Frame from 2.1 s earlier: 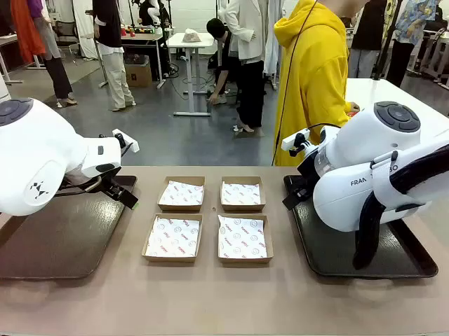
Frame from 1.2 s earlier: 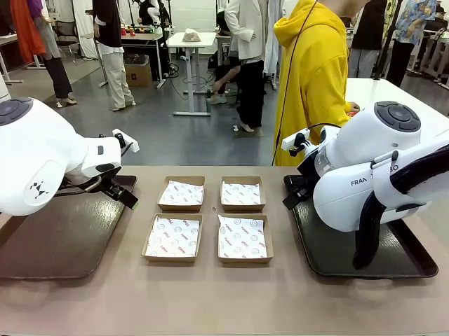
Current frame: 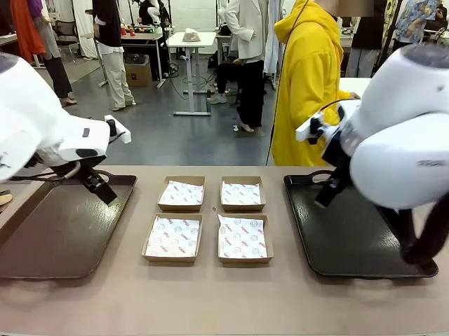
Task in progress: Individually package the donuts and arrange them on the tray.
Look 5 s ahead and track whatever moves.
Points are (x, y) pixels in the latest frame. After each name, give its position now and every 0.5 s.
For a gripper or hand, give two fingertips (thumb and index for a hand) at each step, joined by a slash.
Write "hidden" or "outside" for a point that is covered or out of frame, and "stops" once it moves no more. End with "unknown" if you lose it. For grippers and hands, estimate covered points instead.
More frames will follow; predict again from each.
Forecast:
small black serving tray: hidden hidden (342, 127) (298, 123) (255, 118) (226, 125) (209, 133) (204, 138) (199, 144) (198, 149) (201, 142)
chocolate glazed donut: hidden hidden hidden hidden (232, 108) (219, 113) (205, 119) (196, 124) (187, 128) (184, 133) (187, 127)
yellow frosted donut: hidden hidden (338, 125) (289, 121) (241, 118) (211, 123) (193, 130) (186, 137) (180, 144) (178, 150) (182, 143)
red glazed donut: hidden hidden hidden hidden (255, 108) (242, 116) (230, 122) (224, 125) (219, 128) (217, 133) (219, 127)
dark donut with white sprinkles: hidden hidden hidden hidden (259, 118) (239, 126) (224, 134) (221, 140) (219, 146) (217, 151) (220, 144)
hand on the left: outside outside (311, 128)/(305, 132) (264, 122)/(258, 125) (218, 115)/(212, 118) (190, 118)/(184, 120) (171, 124)/(165, 125) (160, 131)/(154, 133) (149, 138)/(142, 141) (147, 144)/(140, 148) (152, 136)/(145, 140)
hand on the right: (360, 98)/(357, 102) (366, 103)/(367, 106) (356, 108)/(360, 110) (322, 112)/(328, 114) (289, 117)/(295, 118) (267, 127)/(273, 129) (255, 135)/(262, 138) (254, 138)/(261, 141) (253, 141)/(261, 144) (252, 146)/(260, 149) (252, 140)/(260, 142)
robot's left gripper: (114, 203)/(93, 182) (87, 195)/(64, 170) (96, 201)/(74, 178) (86, 176)/(77, 179) (28, 138)/(39, 172) (13, 156)/(18, 191) (0, 157)/(5, 193) stops
robot's right gripper: (338, 181)/(318, 205) (391, 168)/(369, 199) (375, 175)/(354, 203) (374, 188)/(361, 189) (405, 192)/(415, 167) (434, 213)/(439, 186) (440, 214)/(443, 187) stops

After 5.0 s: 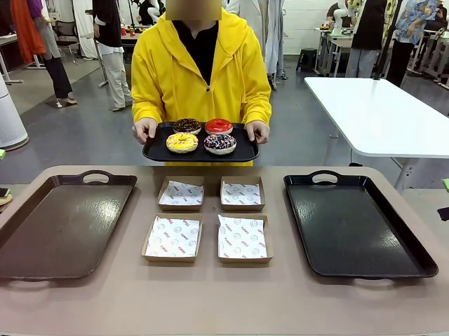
small black serving tray: (201, 142) (206, 136) (211, 132) (215, 129) stops
chocolate glazed donut: (187, 127) (193, 121) (198, 118) (201, 117) stops
yellow frosted donut: (182, 143) (188, 136) (193, 131) (197, 128) stops
red glazed donut: (219, 127) (223, 122) (227, 118) (230, 117) stops
dark donut with white sprinkles: (220, 144) (224, 137) (228, 133) (232, 129) stops
hand on the left: (152, 136)/(145, 140) (160, 131)/(153, 134) (166, 128)/(159, 130) (169, 127)/(163, 128) (171, 126)/(165, 127) stops
hand on the right: (252, 140)/(260, 142) (256, 134)/(263, 137) (259, 130)/(266, 133) (261, 128)/(268, 131) stops
robot's right gripper: (442, 217)/(446, 189) (442, 217)/(445, 189) (393, 181)/(382, 154) (313, 155)/(286, 137) (293, 176)/(262, 170) (296, 179)/(265, 175) (296, 179)/(264, 175) (295, 180)/(263, 176) (281, 180)/(252, 176) (277, 184)/(248, 182) (275, 191)/(247, 190)

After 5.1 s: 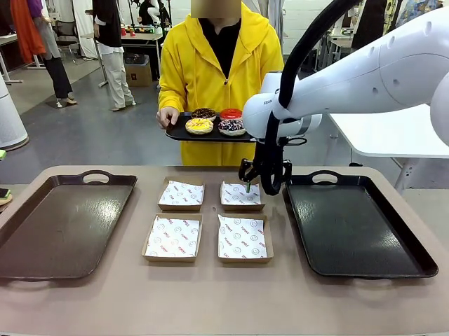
small black serving tray: (216, 127) (216, 128) (216, 129) (216, 130) (217, 130) (217, 130) (217, 130) (219, 130) (223, 131) (227, 131) (218, 134)
chocolate glazed donut: (203, 115) (203, 116) (203, 116) (204, 117) (204, 117) (203, 116) (200, 109) (203, 105) (231, 134) (238, 148) (238, 148)
yellow frosted donut: (199, 126) (199, 127) (199, 128) (199, 130) (200, 130) (200, 130) (201, 130) (203, 130) (206, 131) (210, 131) (201, 134)
dark donut with white sprinkles: (232, 127) (232, 128) (232, 129) (232, 130) (233, 131) (233, 131) (234, 131) (236, 130) (239, 130) (243, 130) (235, 133)
paper-lined cardboard box: (242, 194) (242, 194) (242, 194) (242, 194) (243, 195) (244, 192) (241, 171) (242, 148) stops
hand on the left: (173, 124)/(166, 126) (178, 118)/(171, 123) (183, 112)/(175, 121) (189, 108)/(181, 119) (203, 112)/(198, 121) (214, 114)/(210, 121) (212, 107)/(208, 112) (216, 102)/(212, 108) (239, 123)/(233, 132) (221, 114)/(215, 123) (193, 123)/(187, 129)
robot's right gripper: (276, 192)/(248, 191) (275, 193)/(248, 192) (276, 194)/(248, 194) (266, 198)/(258, 199) (264, 198)/(258, 198) (261, 194)/(261, 194) (265, 171)/(264, 170) (265, 147)/(265, 146) stops

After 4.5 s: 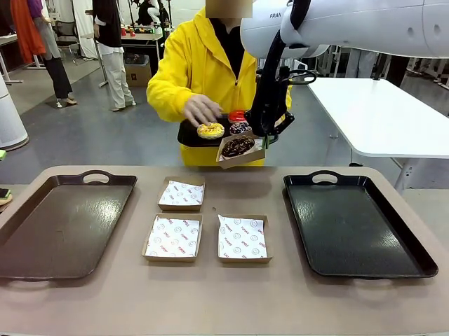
small black serving tray: (227, 131) (218, 134) (209, 137) (206, 138) (211, 134) (221, 131) (224, 131) (225, 130) (225, 128) stops
chocolate glazed donut: (238, 148) (238, 148) (238, 148) (245, 146) (284, 143) (330, 164) (328, 175) (328, 172) (328, 172) (328, 174) (326, 178)
yellow frosted donut: (210, 131) (201, 134) (191, 137) (189, 138) (194, 134) (204, 131) (206, 130) (208, 130) (208, 128) stops
red glazed donut: (240, 118) (231, 120) (221, 123) (220, 124) (225, 121) (234, 118) (237, 119) (238, 118) stops
dark donut with white sprinkles: (243, 130) (235, 133) (226, 136) (223, 137) (228, 132) (238, 130) (240, 131) (241, 131) (241, 129) stops
paper-lined cardboard box: (241, 149) (241, 149) (241, 150) (248, 148) (289, 145) (338, 165) (337, 174) (337, 172) (337, 172) (336, 174) (334, 178)
hand on the left: (221, 114)/(215, 123) (193, 123)/(187, 129) (165, 131)/(160, 135) (159, 134)/(154, 137) (164, 130)/(159, 133) (174, 127)/(170, 131) (177, 125)/(172, 129) (178, 125)/(173, 129) (179, 124)/(174, 128) stops
hand on the right: outside outside (248, 130)/(255, 136) (249, 132)/(256, 137) (256, 132)/(262, 134) (265, 130)/(271, 131) (267, 131)/(274, 132) (267, 131)/(274, 132) (267, 129)/(274, 130) stops
robot's left gripper: (4, 159)/(8, 195) (4, 159)/(8, 195) (4, 159)/(8, 195) (4, 159)/(9, 195) (34, 128)/(29, 161) (109, 119)/(87, 142) (146, 146)/(117, 153) (160, 167)/(130, 167) (175, 176)/(147, 177) (172, 173)/(143, 174) (165, 178)/(135, 181)
robot's right gripper: (265, 148)/(265, 147) (265, 148)/(265, 148) (265, 148)/(265, 148) (267, 147)/(266, 147) (322, 140)/(321, 140) (363, 164)/(362, 164) (359, 176)/(358, 176) (359, 172)/(358, 172) (359, 172)/(358, 172) (359, 172)/(358, 172) (357, 177)/(357, 177)

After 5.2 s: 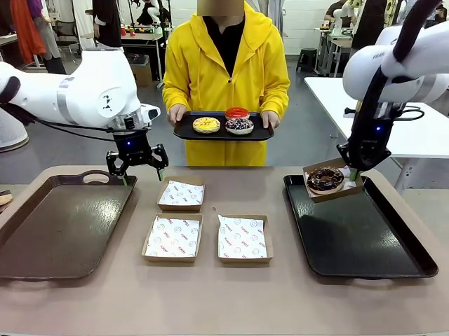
chocolate glazed donut: (326, 180) (324, 191) (323, 193) (323, 192) (323, 191) (324, 194) stops
paper-lined cardboard box: (333, 180) (330, 190) (329, 192) (329, 192) (328, 191) (330, 194) stops
paper-lined cardboard box: (182, 194) (182, 194) (182, 194) (182, 194) (182, 194) (182, 194) (182, 194) (182, 194) (180, 186) (182, 173) (187, 159)
hand on the left: (178, 120)/(173, 124) (178, 120)/(173, 124) (179, 120)/(174, 124) (181, 121)/(176, 125) (182, 122)/(177, 125) (182, 123)/(177, 126) (182, 123)/(177, 126) (183, 124)/(177, 127) (183, 123)/(177, 126) (191, 124)/(184, 126) (204, 126)/(197, 128)
robot's left gripper: (161, 179)/(129, 184) (171, 182)/(141, 187) (172, 185)/(143, 190) (174, 188)/(144, 192) (175, 189)/(147, 190) (169, 193)/(158, 193) (165, 192)/(163, 192) (164, 193)/(164, 193) (162, 189)/(162, 189) (160, 163)/(160, 163) (164, 141)/(164, 141)
robot's right gripper: (354, 180)/(354, 180) (350, 191)/(349, 191) (352, 195)/(352, 194) (350, 191)/(349, 191) (349, 192)/(348, 192) (360, 192)/(339, 189) (363, 191)/(334, 187) (364, 192)/(334, 187) (364, 187)/(335, 179) (429, 172)/(407, 144) outside

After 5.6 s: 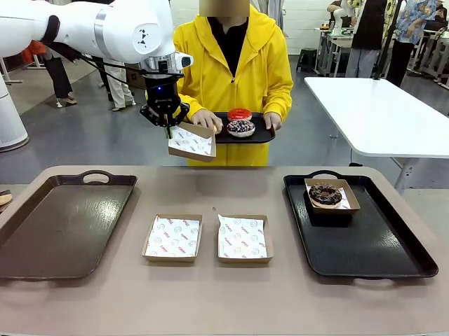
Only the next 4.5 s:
small black serving tray: (224, 128) (225, 129) (226, 130) (222, 131) (217, 135) (214, 137) (214, 136) (217, 133) (221, 133) (222, 134)
yellow frosted donut: (208, 127) (206, 116) (192, 145) (195, 146) (196, 146) (196, 146) (170, 147) (129, 152) (98, 172) (99, 174)
red glazed donut: (239, 116) (240, 116) (240, 118) (235, 119) (229, 123) (227, 125) (228, 124) (232, 122) (235, 122) (236, 122)
dark donut with white sprinkles: (241, 128) (241, 129) (242, 131) (239, 132) (234, 136) (231, 137) (231, 136) (234, 133) (237, 134) (239, 134)
paper-lined cardboard box: (192, 141) (192, 142) (192, 144) (192, 144) (192, 144) (192, 144) (166, 144) (125, 148) (92, 167) (93, 168)
hand on the left: (220, 128)/(212, 130) (220, 116)/(210, 118) (208, 149)/(202, 156) (185, 133)/(180, 138) (168, 131)/(163, 135) (165, 134)/(160, 138) (166, 132)/(161, 136) (170, 128)/(166, 132) (173, 128)/(169, 132) (174, 129)/(170, 133)
hand on the right: (269, 128)/(275, 129) (269, 129)/(275, 131) (269, 131)/(276, 132) (265, 132)/(272, 133) (260, 136)/(267, 136) (257, 137)/(264, 138) (258, 136)/(265, 137) (262, 134)/(269, 135) (265, 134)/(272, 135) (266, 134)/(273, 136)
robot's left gripper: (170, 137)/(170, 137) (171, 136)/(171, 136) (171, 136)/(171, 136) (171, 136)/(171, 136) (171, 136)/(171, 136) (171, 137)/(171, 137) (157, 131)/(157, 131) (96, 139)/(96, 139) (67, 160)/(67, 160) (68, 160)/(68, 160)
robot's right gripper: outside outside outside outside outside outside outside/(439, 149) (395, 177)/(369, 155) (349, 202)/(318, 189) (349, 201)/(318, 188)

